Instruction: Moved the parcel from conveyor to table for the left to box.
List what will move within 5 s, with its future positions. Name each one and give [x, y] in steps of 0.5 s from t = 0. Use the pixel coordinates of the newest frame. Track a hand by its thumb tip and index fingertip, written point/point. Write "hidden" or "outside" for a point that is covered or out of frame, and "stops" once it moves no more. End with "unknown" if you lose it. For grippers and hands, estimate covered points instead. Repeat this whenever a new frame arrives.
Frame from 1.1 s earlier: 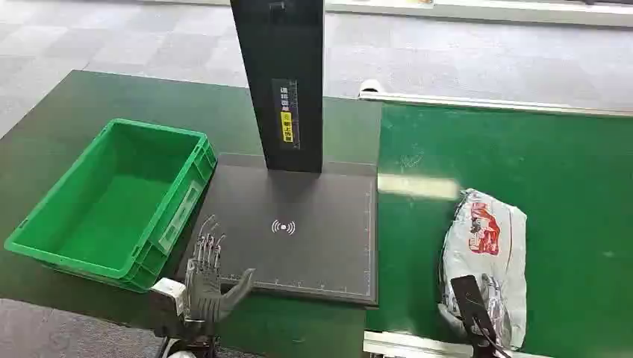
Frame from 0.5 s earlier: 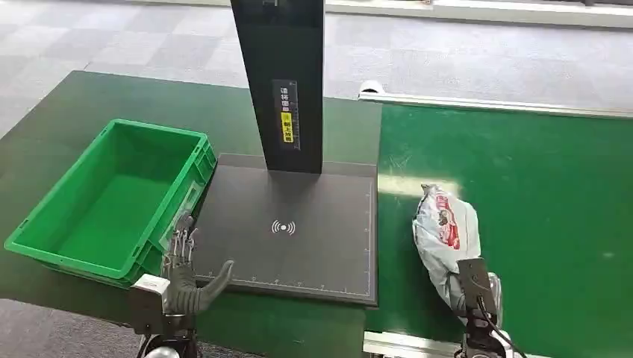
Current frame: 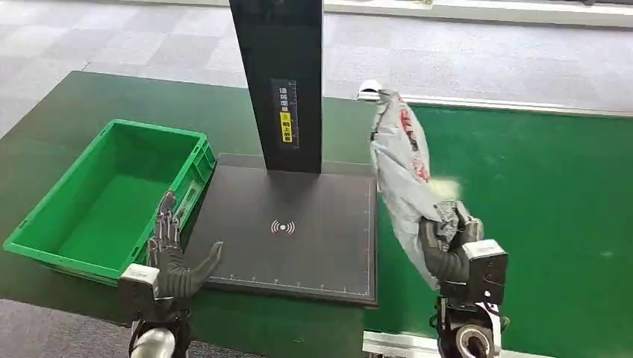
white plastic parcel with red print: [408, 188] [314, 212] [296, 217] [302, 214] [307, 216] [313, 217] [320, 217] [324, 213] [326, 205] [303, 193] [242, 168]
left robot hand: [220, 243]/[178, 211] [226, 235]/[187, 202] [232, 235]/[193, 202] [263, 243]/[242, 213] [309, 253]/[319, 230] [335, 260]/[354, 242] [348, 264]/[362, 251] [344, 247]/[353, 236] [328, 215]/[333, 205] [286, 183]/[289, 174] [211, 142]/[212, 133]
right robot hand: [425, 222]/[442, 210] [336, 234]/[346, 216] [326, 235]/[345, 201] [373, 232]/[409, 183] [437, 233]/[490, 179] [466, 229]/[527, 174] [472, 221]/[535, 169] [475, 217]/[538, 168] [476, 215]/[538, 170] [473, 216]/[533, 171] [462, 217]/[517, 171]

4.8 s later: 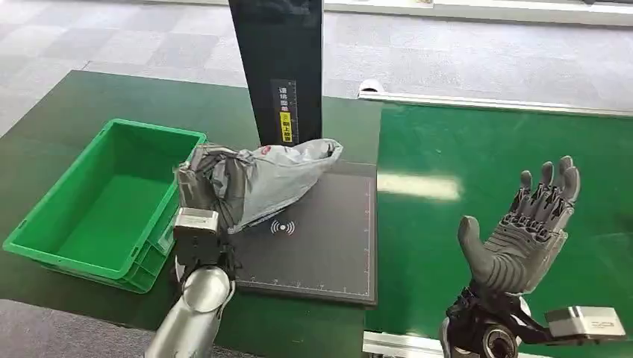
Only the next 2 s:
white plastic parcel with red print: [267, 183] [204, 145] [161, 99] [62, 75] [62, 93]
left robot hand: [238, 164]/[240, 155] [170, 108]/[169, 100] [101, 43]/[88, 33] [21, 32]/[15, 35] [8, 41]/[2, 40]
right robot hand: [468, 218]/[525, 172] [452, 216]/[505, 169] [443, 212]/[493, 166] [442, 213]/[489, 168] [441, 214]/[487, 170]

